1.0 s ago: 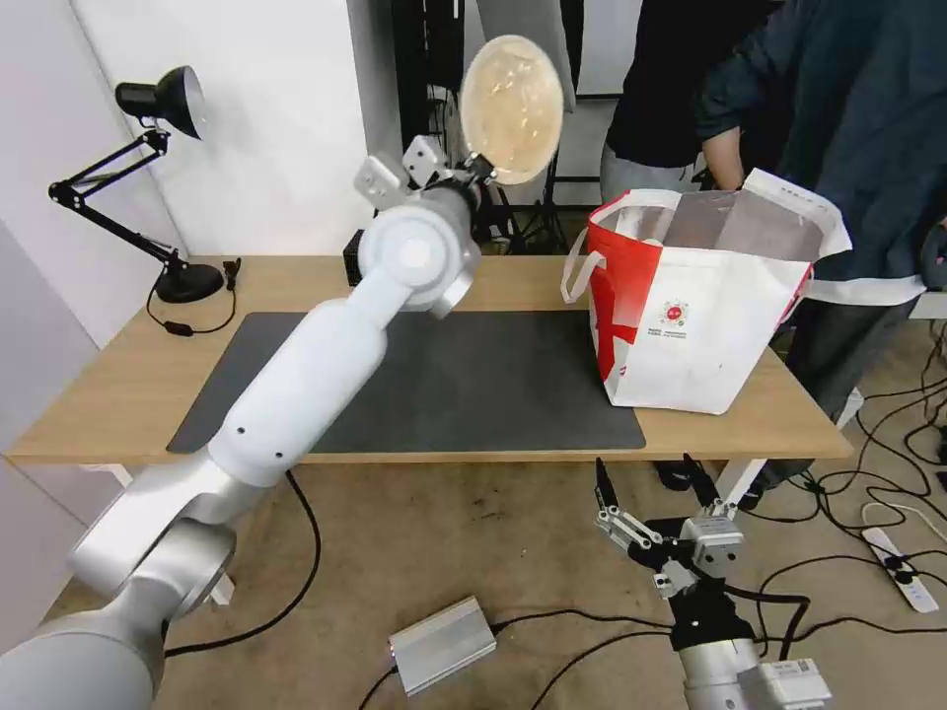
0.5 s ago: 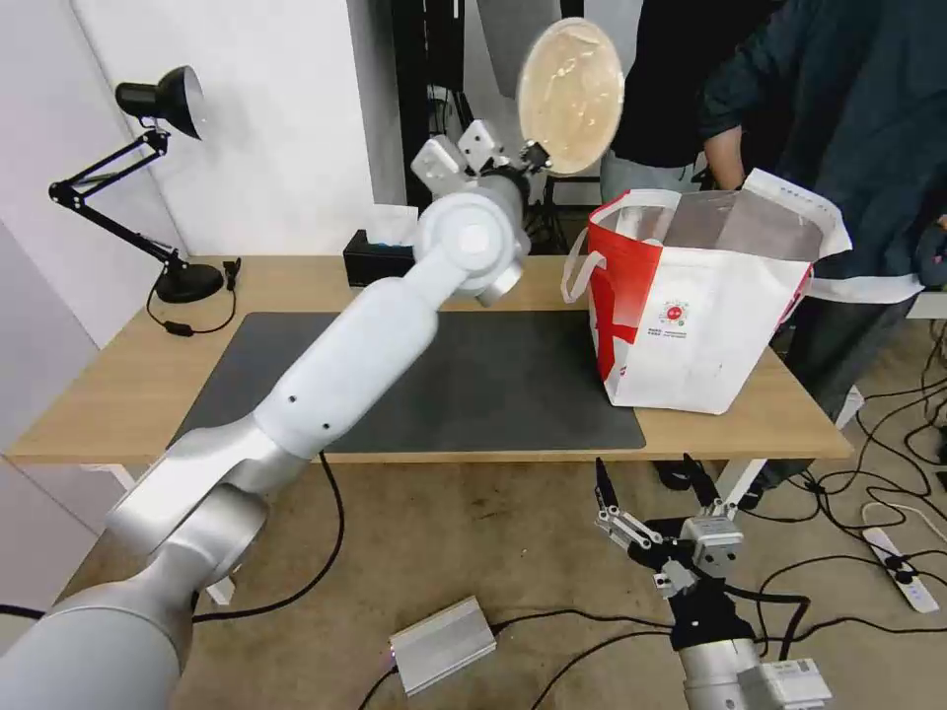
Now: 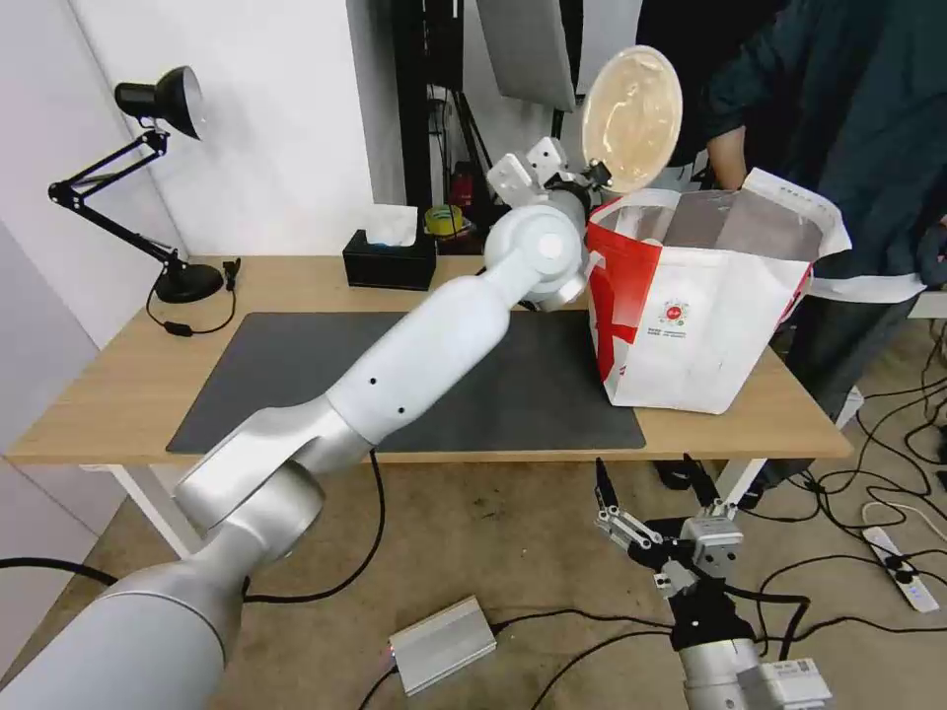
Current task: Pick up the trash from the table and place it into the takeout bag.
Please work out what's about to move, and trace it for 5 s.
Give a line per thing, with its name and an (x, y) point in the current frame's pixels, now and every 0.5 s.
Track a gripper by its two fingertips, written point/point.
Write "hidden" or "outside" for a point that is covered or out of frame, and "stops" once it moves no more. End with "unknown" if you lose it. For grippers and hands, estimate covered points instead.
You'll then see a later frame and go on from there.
translucent round plastic lid: (632, 120) (648, 158) (657, 182) (662, 197) (666, 209) (666, 209) (663, 210) (651, 216) (641, 220) stops
left gripper: (598, 164)/(605, 170) (615, 197)/(622, 203) (624, 217)/(632, 223) (629, 229)/(637, 235) (632, 235)/(644, 241) (625, 220)/(658, 228) (617, 202)/(667, 212) (599, 176)/(653, 182) (578, 149)/(636, 152) (519, 145)/(583, 145) (425, 173)/(499, 170)

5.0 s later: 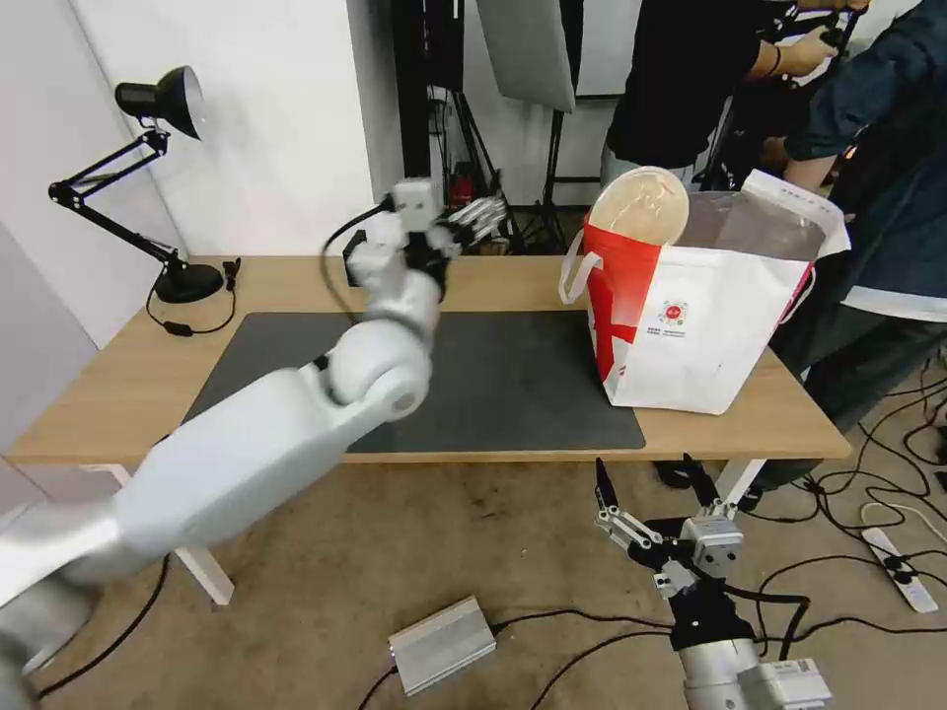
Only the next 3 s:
left gripper: (425, 173)/(499, 170) (345, 216)/(416, 216) (287, 288)/(365, 287) (273, 358)/(355, 355) (264, 425)/(349, 420) (280, 469)/(362, 460) (287, 481)/(368, 472)

